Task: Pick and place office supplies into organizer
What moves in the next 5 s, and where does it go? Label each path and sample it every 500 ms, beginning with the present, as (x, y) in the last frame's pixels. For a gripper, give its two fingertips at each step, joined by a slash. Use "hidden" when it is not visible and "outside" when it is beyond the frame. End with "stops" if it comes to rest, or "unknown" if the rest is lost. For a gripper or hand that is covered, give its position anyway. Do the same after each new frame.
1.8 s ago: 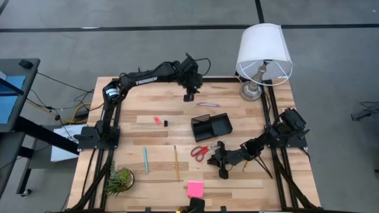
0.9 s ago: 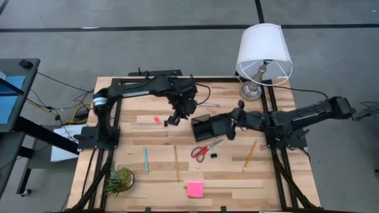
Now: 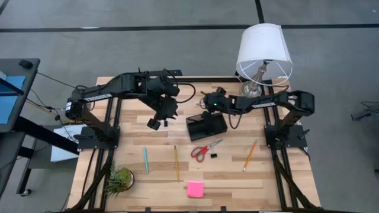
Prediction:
black desk organizer: (206, 126) (205, 125) (204, 125) (203, 127) (202, 136) (201, 140) stops
purple pen: (208, 105) (208, 105) (208, 105) hidden hidden hidden hidden hidden hidden hidden (219, 120)
red-handled scissors: (205, 150) (205, 150) (205, 150) (205, 150) (206, 153) (209, 161) stops
black binder clip: (214, 155) (214, 155) (214, 155) (214, 155) (215, 158) (219, 170) stops
robot's left gripper: (177, 116)/(175, 118) (171, 124)/(170, 127) (172, 132)/(171, 134) (172, 132)/(171, 135) (172, 132)/(170, 135) (171, 135)/(170, 137) (172, 139)/(170, 141) stops
robot's right gripper: (204, 102)/(205, 101) (209, 101)/(211, 99) (208, 102)/(209, 100) (206, 105)/(207, 103) (208, 119)/(209, 117) (208, 117)/(209, 115) (205, 112)/(207, 110) (204, 110)/(207, 107) (204, 112)/(207, 108) (210, 109)/(213, 105) (215, 112)/(218, 109)

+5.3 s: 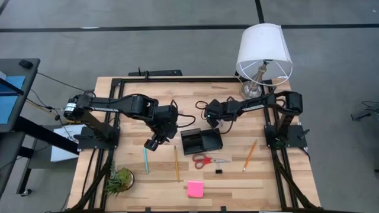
black desk organizer: (202, 141) (202, 141) (203, 142) (203, 143) (204, 145) (204, 146) stops
purple pen: (220, 120) hidden hidden hidden (226, 117) (226, 116) (225, 116) (222, 118) (209, 124) (204, 138) hidden
red-handled scissors: (209, 161) (209, 161) (209, 161) (209, 162) (209, 164) (209, 164) (209, 165) (208, 169) stops
black binder clip: (219, 170) (219, 170) (219, 171) (219, 171) (219, 172) (219, 172) (219, 174) (220, 179) stops
robot's right gripper: (218, 111)/(221, 108) (223, 113)/(227, 110) (218, 113)/(222, 111) (222, 116)/(226, 115) (228, 124)/(231, 123) (228, 120)/(230, 119) (227, 120)/(229, 119) (223, 121)/(224, 121) (214, 129)/(215, 128) (214, 141)/(215, 141) (210, 143)/(211, 142)

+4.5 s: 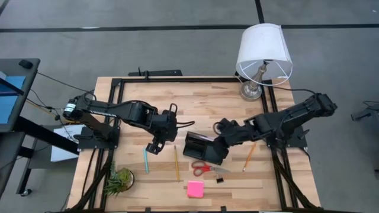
robot's left gripper: (171, 137)/(170, 139) (171, 137)/(170, 140) (164, 137)/(163, 139) (161, 140)/(160, 142) (155, 133)/(155, 136) (157, 134)/(157, 137) (168, 147)/(167, 150) (179, 152)/(178, 154) (177, 151)/(175, 153) (176, 148)/(175, 150) (180, 150)/(178, 152)
robot's right gripper: (214, 141)/(215, 141) (210, 143)/(211, 142) (205, 142)/(207, 140) (209, 136)/(210, 134) (214, 128)/(215, 124) (213, 150)/(214, 146) (218, 151)/(219, 148) (218, 153)/(219, 150) stops

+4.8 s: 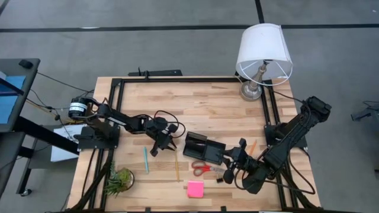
robot's left gripper: (177, 148)/(176, 150) (180, 151)/(178, 153) (181, 150)/(180, 152) (172, 143)/(171, 146) (170, 148)/(167, 153) (172, 151)/(169, 156) (173, 155)/(170, 159) (169, 153)/(166, 157) (173, 154)/(171, 158) (172, 160)/(170, 163) (174, 166)/(174, 167)

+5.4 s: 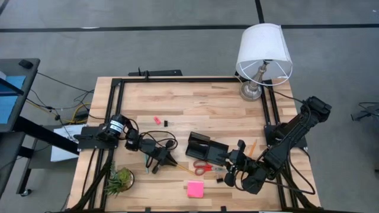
yellow pencil: (182, 167) (183, 168) (184, 168) (181, 169) (176, 165) (171, 162) (172, 161) (173, 161) (174, 160) (174, 160) (168, 149)
robot's left gripper: (174, 165)/(174, 167) (177, 166)/(175, 169) (179, 168)/(179, 169) (176, 168)/(176, 168) (171, 150)/(171, 151) (162, 147)/(162, 147) (153, 155)/(152, 160) (155, 153)/(153, 158) (158, 149)/(156, 154) (157, 153)/(156, 156) (159, 152)/(159, 152)

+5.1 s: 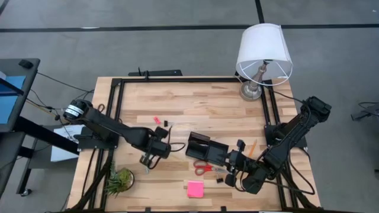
yellow pencil: (167, 146) (186, 126) (187, 125) (190, 133) (192, 134) (193, 135) (194, 135) (194, 136) stops
robot's left gripper: (160, 147)/(160, 148) (171, 112)/(171, 112) (174, 110)/(174, 110) (179, 116)/(179, 116) (184, 117)/(184, 117) (186, 119)/(186, 119) (192, 125)/(189, 125) (192, 126)/(188, 126) (168, 110)/(168, 110) (174, 117)/(174, 117) (189, 120)/(189, 120)
robot's right gripper: (217, 159)/(218, 156) (219, 166)/(219, 163) (219, 166)/(219, 163) (219, 166)/(219, 163) (219, 166)/(219, 163) (219, 166)/(219, 163) (219, 166)/(219, 163) (219, 166)/(219, 163) (222, 171)/(222, 168) (220, 173)/(221, 170) (220, 174)/(220, 171)

